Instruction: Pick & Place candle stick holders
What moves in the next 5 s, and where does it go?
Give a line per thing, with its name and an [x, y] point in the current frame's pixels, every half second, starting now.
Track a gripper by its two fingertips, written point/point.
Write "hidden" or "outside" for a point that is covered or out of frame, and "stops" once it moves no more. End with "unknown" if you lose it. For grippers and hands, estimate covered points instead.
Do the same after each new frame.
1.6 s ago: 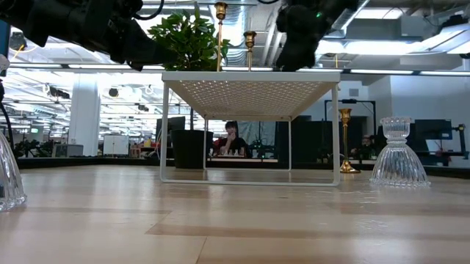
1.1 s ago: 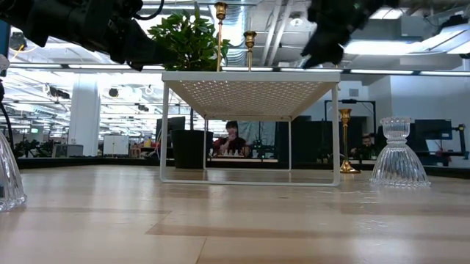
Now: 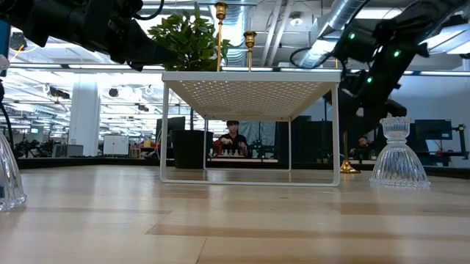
short brass candlestick: [346, 141] [346, 141] [346, 141] [344, 133] [338, 106] [317, 54] [287, 56] [281, 65] [281, 66] stops
right gripper: [335, 129]/[350, 139] [337, 131]/[349, 139] [338, 134]/[348, 139] [338, 127]/[345, 131] [332, 99]/[338, 102] [313, 49]/[317, 51] [283, 52]/[286, 55] [277, 62]/[281, 65] [277, 63]/[281, 66] [276, 63]/[280, 66] [273, 59]/[280, 64]

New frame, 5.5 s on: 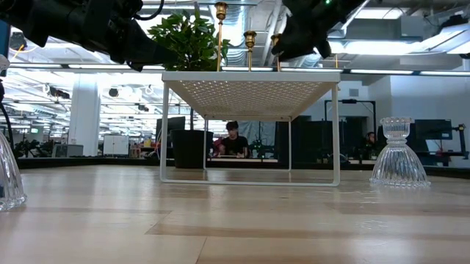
ribbed glass candle holder: [398, 152] [398, 152] [398, 152] [398, 152] [398, 152] [398, 152] [400, 152] [401, 151] [399, 140] [384, 99] [346, 57]
right gripper: [271, 51]/[280, 60] [314, 40]/[334, 47] [356, 29]/[389, 34] [369, 43]/[383, 65] [378, 73]/[391, 86] [386, 104]/[399, 107] [394, 120]/[404, 123] [397, 125]/[404, 128] [395, 111]/[400, 113] [382, 68]/[387, 71] [350, 32]/[354, 34]

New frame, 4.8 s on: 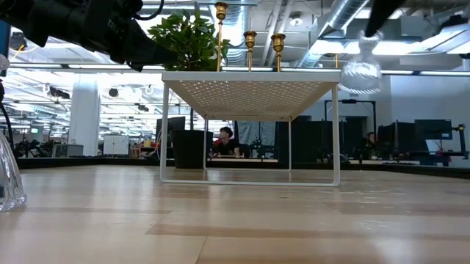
ribbed glass candle holder: [363, 63] [319, 47] [283, 48] [274, 58] stops
left gripper: [177, 57]/[173, 56] [177, 57]/[173, 56] [177, 57]/[173, 56] [177, 57]/[173, 56] [177, 57]/[173, 56] [177, 57]/[173, 56] [177, 57]/[173, 56] [177, 57]/[173, 56] [173, 54]/[172, 54] [169, 52]/[171, 52] [125, 50]/[144, 57]
right gripper: [366, 34]/[370, 37] [325, 28]/[330, 30] [287, 24]/[291, 26] [273, 42]/[278, 44] [272, 43]/[276, 45] [269, 42]/[275, 45] [269, 42]/[275, 45] [267, 24]/[272, 27] [297, 24]/[312, 27] [327, 24]/[352, 28] [345, 28]/[365, 32]

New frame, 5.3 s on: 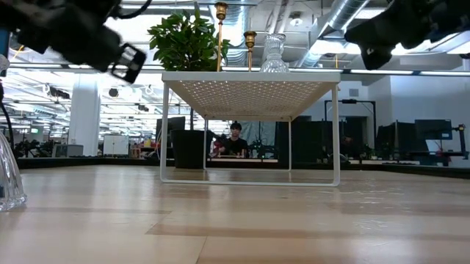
ribbed glass candle holder: [1, 138] [1, 138] [2, 138] [2, 138] [3, 137] [5, 133] [3, 133] [5, 133] [10, 133] [16, 132] [22, 132]
left gripper: [65, 51]/[104, 65] [0, 88]/[9, 100] [0, 102]/[21, 116] [0, 117]/[33, 132] [0, 125]/[40, 143] [0, 101]/[26, 125] [0, 86]/[13, 108] [0, 78]/[13, 102] [3, 64]/[31, 79] [7, 48]/[54, 50] [10, 31]/[76, 22]
right gripper: [344, 34]/[348, 39] [342, 29]/[345, 33] [342, 28]/[345, 32] [342, 28]/[345, 32] [342, 28]/[345, 32] [342, 31]/[345, 35] [349, 24]/[352, 29] stops

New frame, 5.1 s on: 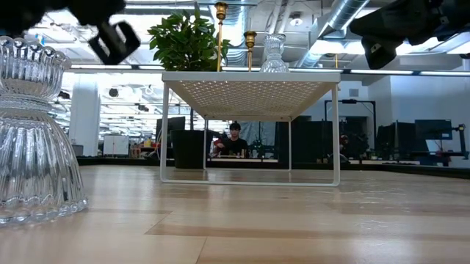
ribbed glass candle holder: [23, 132] [23, 132] [20, 132] [17, 131] [31, 100] [57, 48] [139, 9] [196, 25] [210, 38] [216, 47] [222, 54]
left gripper: [11, 28]/[81, 16] [62, 18]/[92, 18] [36, 40]/[74, 41] [10, 61]/[56, 64] [11, 46]/[58, 49] [29, 8]/[74, 8] outside [184, 1]/[201, 0] [191, 11]/[209, 9] [201, 23]/[218, 20] [210, 32]/[228, 28]
right gripper: [349, 25]/[352, 29] [349, 25]/[352, 29] [349, 26]/[352, 30] [349, 26]/[352, 31] [350, 28]/[353, 32] [351, 30]/[354, 35] [351, 31]/[354, 36] stops

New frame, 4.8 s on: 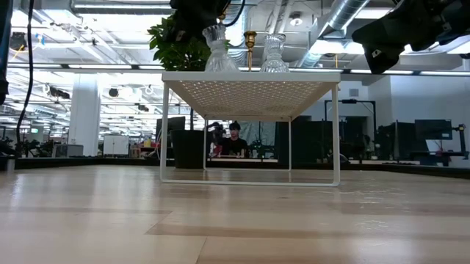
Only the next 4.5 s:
ribbed glass candle holder: [220, 53] [225, 56] [228, 56] stops
left gripper: [206, 31]/[224, 26] [215, 33]/[233, 30] [200, 0]/[222, 0] outside outside outside outside [229, 35]/[224, 35] [237, 43]/[232, 43] [237, 47]/[233, 46]

